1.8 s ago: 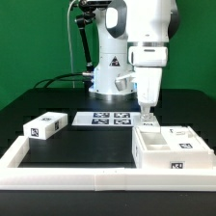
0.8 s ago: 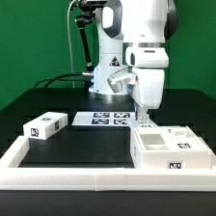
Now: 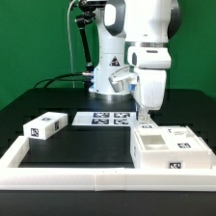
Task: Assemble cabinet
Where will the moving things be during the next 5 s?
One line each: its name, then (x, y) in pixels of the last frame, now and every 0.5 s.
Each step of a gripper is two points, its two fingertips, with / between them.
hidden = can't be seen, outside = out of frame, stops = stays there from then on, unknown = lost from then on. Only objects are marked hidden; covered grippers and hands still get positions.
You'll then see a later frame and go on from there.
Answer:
white cabinet door: (144, 124) (146, 127) (151, 132) (155, 137) (156, 139) stops
gripper: (141, 121)/(140, 120) (143, 124)/(143, 123) (147, 130)/(146, 129) (151, 135)/(150, 134) (153, 136)/(152, 135) (151, 136)/(143, 125) (155, 113)/(148, 107) (156, 113)/(150, 107) (148, 114)/(152, 109) (142, 118)/(158, 112) (139, 116)/(168, 112)

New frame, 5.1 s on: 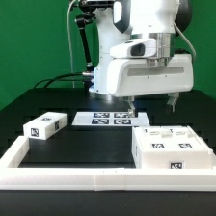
white cabinet body: (170, 148) (170, 148) (170, 148) (170, 148) (170, 148) (169, 148) (166, 145) (166, 136) (168, 133) (171, 133) (176, 136)
white cabinet door: (155, 139) (155, 139) (155, 139) (155, 139) (155, 139) (154, 139) (152, 136) (153, 129) (154, 127) (156, 132) (162, 142)
gripper: (136, 117)/(167, 113) (136, 122)/(172, 119) (139, 139)/(175, 135) (136, 142)/(171, 138) (138, 146)/(173, 142) (151, 145)/(160, 144) (152, 142)/(153, 141) (152, 118)/(152, 118) (157, 98)/(157, 98) (158, 96)/(159, 96) (166, 86)/(166, 86)

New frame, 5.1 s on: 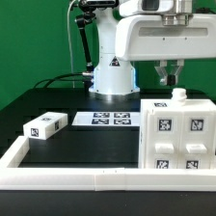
gripper: (168, 85)/(168, 85) (169, 87)/(174, 87) (118, 98)/(149, 96) (65, 100)/(100, 98) (53, 99)/(89, 98) (39, 102)/(75, 103) (35, 104)/(67, 107) (31, 105)/(62, 109) (24, 110)/(54, 113) (26, 117)/(56, 121) (30, 124)/(56, 128)

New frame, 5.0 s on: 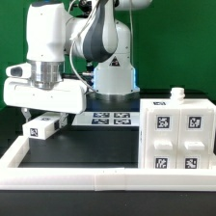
white rectangular cabinet top: (45, 125) (47, 124) (77, 102) (106, 88) (113, 84) (133, 74) (145, 72) (172, 78) (185, 80) (183, 81) (180, 81)
gripper: (30, 124)/(56, 128) (37, 123)/(58, 126) (68, 102)/(92, 102) (99, 87)/(126, 87) (100, 87)/(126, 87) (117, 74)/(147, 74) (122, 76)/(152, 75) (152, 80)/(185, 79) (167, 83)/(200, 81) (163, 83)/(196, 82) (160, 84)/(193, 83)

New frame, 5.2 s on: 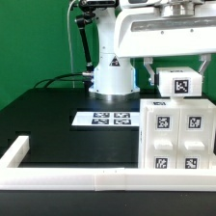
white rectangular cabinet top: (179, 82) (179, 84) (178, 88) (178, 90) (178, 90) (175, 91) (174, 90) (177, 90) (179, 89) (180, 89) (177, 90)
gripper: (160, 84)/(193, 83) (161, 86)/(194, 84) (158, 92)/(190, 91) (159, 93)/(191, 91) (159, 93)/(191, 91) (159, 93)/(192, 91) (164, 93)/(192, 92) (168, 93)/(189, 92) (173, 92)/(184, 92) (179, 91)/(181, 93) (181, 91)/(179, 93)

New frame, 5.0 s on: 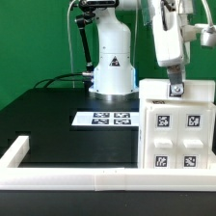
gripper: (181, 91)/(179, 93) (184, 76)/(186, 74) (177, 75)/(198, 71) (173, 74)/(211, 68) (168, 76)/outside (164, 76)/(206, 71) (167, 81)/(197, 74) (170, 86)/(192, 79) (167, 92)/(187, 85) (167, 91)/(188, 86) (162, 90)/(194, 88)

